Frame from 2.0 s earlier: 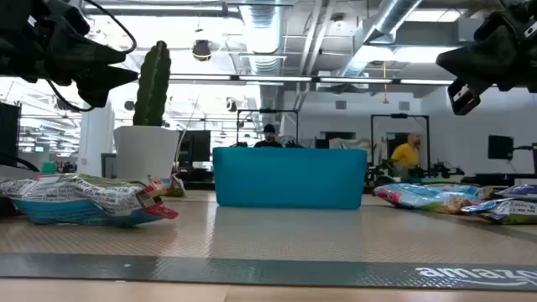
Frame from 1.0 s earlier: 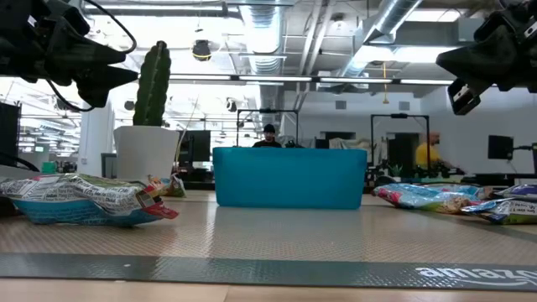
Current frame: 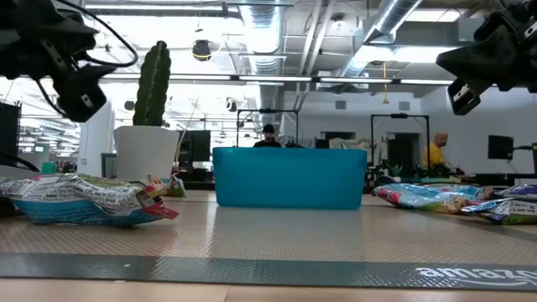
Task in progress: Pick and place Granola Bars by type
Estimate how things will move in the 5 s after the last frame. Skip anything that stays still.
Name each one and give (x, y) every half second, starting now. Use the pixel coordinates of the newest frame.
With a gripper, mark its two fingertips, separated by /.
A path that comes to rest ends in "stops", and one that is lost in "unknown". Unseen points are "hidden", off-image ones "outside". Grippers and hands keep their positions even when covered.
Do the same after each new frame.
blue and green wrapped granola bar: (166, 187) (166, 187) (166, 187) (166, 187) (166, 187) (166, 187) (166, 187) (167, 187) (169, 187) (174, 185) (193, 172)
robot's left gripper: (113, 65)/(95, 31) (122, 77)/(113, 44) (133, 96)/(132, 69) (154, 125)/(167, 113) (170, 155)/(185, 148) (160, 172)/(181, 164) (160, 175)/(181, 165) (172, 189)/(195, 180) (170, 196)/(188, 191) (182, 193)/(188, 191) (207, 173)/(212, 171)

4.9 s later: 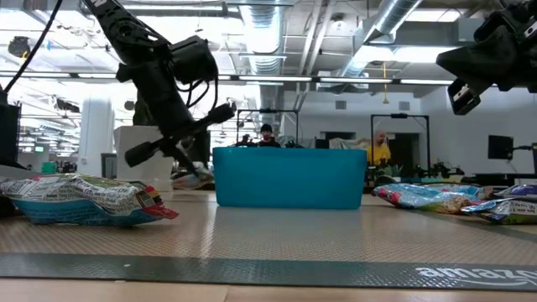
blue and green wrapped granola bar: (192, 179) (206, 143) (246, 105) (263, 112) (274, 117) hidden hidden hidden hidden hidden hidden
robot's left gripper: (206, 178)/(210, 175) (218, 135)/(222, 132) (261, 102)/(264, 100) (288, 116)/(291, 114) (279, 122)/(286, 121) (277, 127)/(287, 124) (262, 112)/(271, 108) (219, 114)/(228, 110) (144, 127)/(155, 124) (99, 149)/(109, 148) (91, 166)/(104, 168)

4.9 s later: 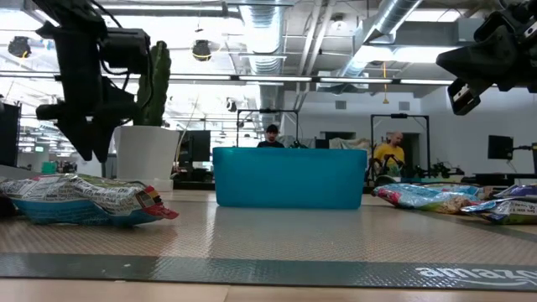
green and red wrapped granola bar: (122, 187) (122, 187) (122, 187) (122, 187) (124, 178) (140, 127) (153, 86) (178, 71) (239, 64) (266, 88) (272, 113)
robot's left gripper: (91, 162)/(103, 163) (92, 183)/(106, 187) (88, 190)/(98, 194) (93, 192)/(97, 194) (103, 184)/(106, 184) (132, 133)/(135, 131) (148, 88)/(151, 84) (176, 83)/(179, 80) (236, 75)/(239, 72) (266, 95)/(269, 94) (260, 128)/(262, 129)

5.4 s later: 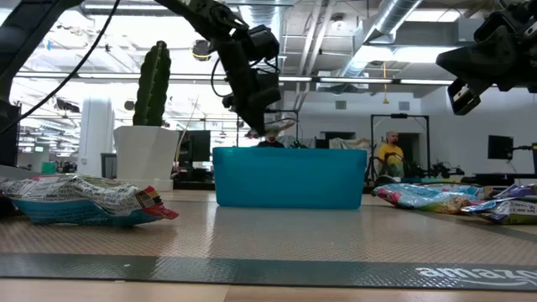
robot's left gripper: (261, 133)/(263, 134) (259, 131)/(265, 133) (255, 108)/(262, 107) (234, 84)/(241, 79) (199, 92)/(207, 83) (170, 89)/(173, 76) (158, 78)/(156, 61) (140, 64)/(133, 48) (136, 51)/(127, 38) (137, 70)/(129, 59) (138, 70)/(129, 61)

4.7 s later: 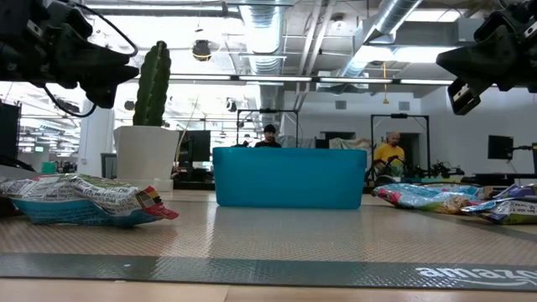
silver-blue wrapped granola bar: (440, 190) (440, 190) (440, 190) (440, 190) (440, 190) (440, 190) (440, 190) (440, 190) (436, 188) (431, 185) (370, 130)
robot's right gripper: (437, 61)/(437, 61) (437, 61)/(437, 61) (437, 54)/(437, 54) (431, 53)/(431, 53) (416, 110)/(416, 110) (412, 126)/(414, 126) (422, 165)/(426, 162) (427, 187)/(430, 180) (433, 200)/(435, 195) (424, 193)/(425, 191) (352, 124)/(355, 126)

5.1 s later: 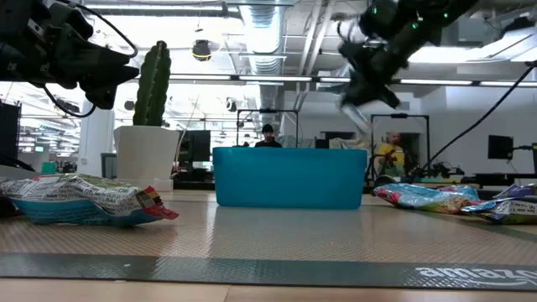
silver-blue wrapped granola bar: (355, 117) (313, 95) (297, 113) (287, 124) hidden hidden hidden hidden hidden hidden hidden
robot's right gripper: (338, 106)/(340, 108) (303, 81)/(305, 84) (277, 102)/(279, 103) (275, 110)/(278, 111) (275, 112)/(282, 115) (304, 118)/(312, 121) (370, 116)/(381, 118) (425, 151)/(442, 149) (437, 169)/(456, 168) (433, 173)/(453, 172) (433, 200)/(453, 198)

